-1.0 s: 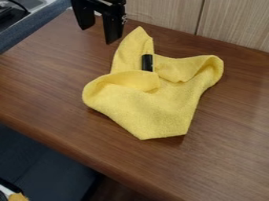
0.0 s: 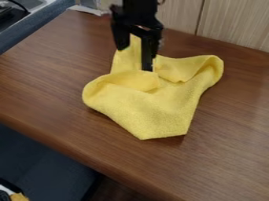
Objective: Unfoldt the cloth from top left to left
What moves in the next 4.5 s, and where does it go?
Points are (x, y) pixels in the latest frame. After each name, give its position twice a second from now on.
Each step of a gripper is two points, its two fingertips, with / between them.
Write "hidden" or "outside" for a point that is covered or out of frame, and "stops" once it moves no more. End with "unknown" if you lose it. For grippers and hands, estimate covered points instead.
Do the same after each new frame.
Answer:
yellow cloth: (151, 87) (151, 87) (153, 88) (152, 88) (152, 89) (144, 84) (122, 80) (121, 83) stops
black robot gripper: (123, 48)/(148, 61) (134, 60)/(157, 72) (142, 67)/(155, 73) (134, 58)/(144, 63) (127, 49)/(134, 53) (95, 37)/(100, 40) (50, 38)/(56, 41) (42, 57)/(50, 61) (32, 56)/(47, 64) (24, 46)/(47, 59)

